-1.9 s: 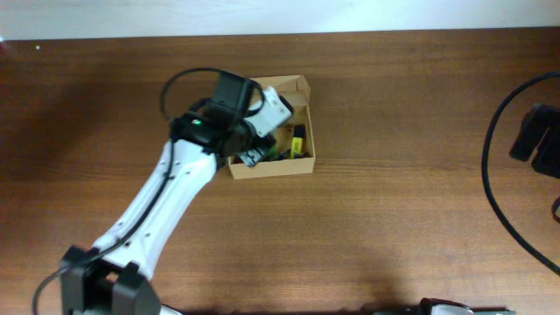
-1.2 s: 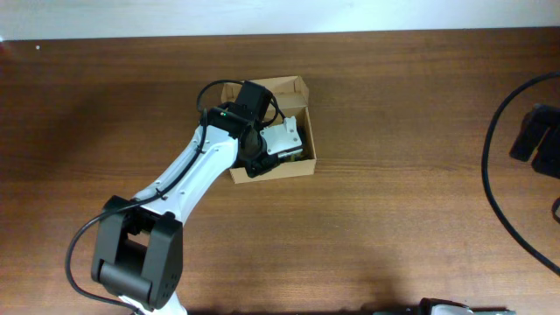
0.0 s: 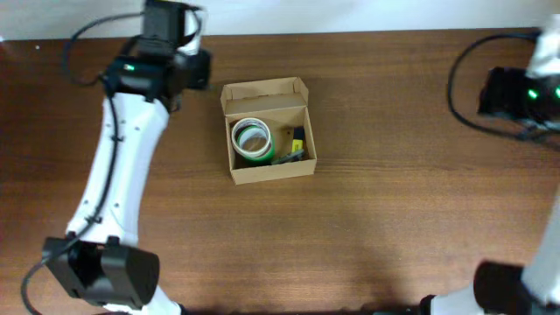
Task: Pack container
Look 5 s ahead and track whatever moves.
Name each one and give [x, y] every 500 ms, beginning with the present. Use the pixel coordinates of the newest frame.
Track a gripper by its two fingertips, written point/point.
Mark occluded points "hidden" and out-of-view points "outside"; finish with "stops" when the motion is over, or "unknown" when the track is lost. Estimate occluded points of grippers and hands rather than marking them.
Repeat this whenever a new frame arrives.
robot's left gripper: [191, 62]/[191, 62] [170, 91]/[170, 91] [206, 112]/[206, 112] [218, 102]/[218, 102] [233, 98]/[233, 98] [238, 111]/[238, 111] [238, 110]/[238, 110] [238, 102]/[238, 102] [244, 104]/[244, 104] [246, 101]/[246, 101] [251, 100]/[251, 100]
robot's right gripper: [483, 97]/[531, 106] [444, 101]/[444, 101] [408, 122]/[408, 122] [353, 143]/[353, 143] [339, 153]/[339, 153] [346, 146]/[346, 146] [347, 95]/[347, 95] [348, 90]/[348, 90] [346, 95]/[346, 95] [313, 115]/[313, 115] [306, 114]/[306, 114]

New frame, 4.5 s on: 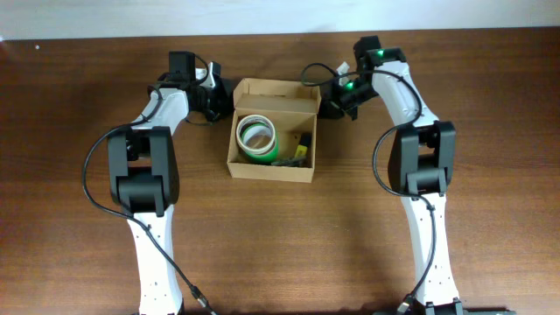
brown cardboard box with hinged lid: [274, 130] [273, 125] [273, 119] [272, 114] [275, 111] [283, 123] [283, 140] [283, 151] stops
robot's left gripper: [246, 101]/[246, 101] [251, 100]/[251, 100] [252, 97]/[252, 97] [239, 89]/[239, 89] [243, 81]/[243, 81] [265, 87]/[265, 87] [267, 89]/[267, 89] [258, 55]/[258, 55] [211, 12]/[211, 12] outside [29, 5]/[29, 5]
robot's right gripper: [313, 115]/[313, 115] [306, 114]/[306, 114] [308, 109]/[308, 109] [330, 81]/[330, 81] [338, 70]/[338, 70] [352, 68]/[352, 68] [375, 64]/[375, 64] [383, 67]/[383, 67] [300, 112]/[300, 112] [281, 147]/[281, 147] [271, 124]/[271, 124]

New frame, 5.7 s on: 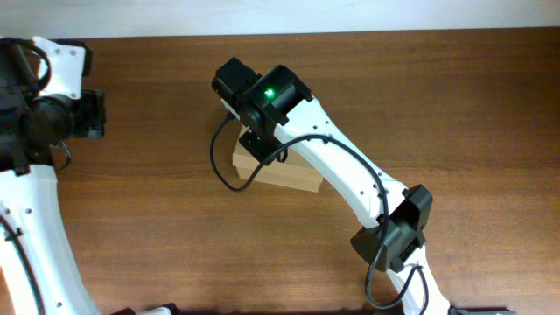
robot's left gripper: [93, 103]/[93, 103] [119, 110]/[119, 110] [144, 115]/[144, 115] [134, 111]/[134, 111] [44, 220]/[66, 219] outside outside/[73, 313] outside outside outside outside
robot's right gripper: [273, 147]/[273, 147] [287, 146]/[287, 146] [289, 156]/[289, 156] [294, 121]/[294, 121] [490, 135]/[491, 134] outside outside [550, 313]/outside outside stops

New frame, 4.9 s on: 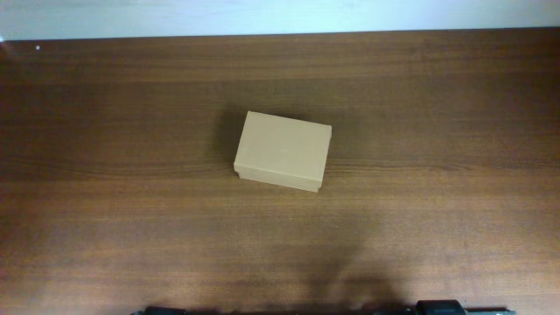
robot's left gripper: outside [64, 258]/[123, 239] [136, 193]/[183, 187] [146, 197]/[190, 191] stops
robot's right gripper: outside outside outside outside outside outside outside [454, 171]/[501, 181] [444, 174]/[489, 185] [436, 176]/[480, 187] [429, 182]/[471, 194]

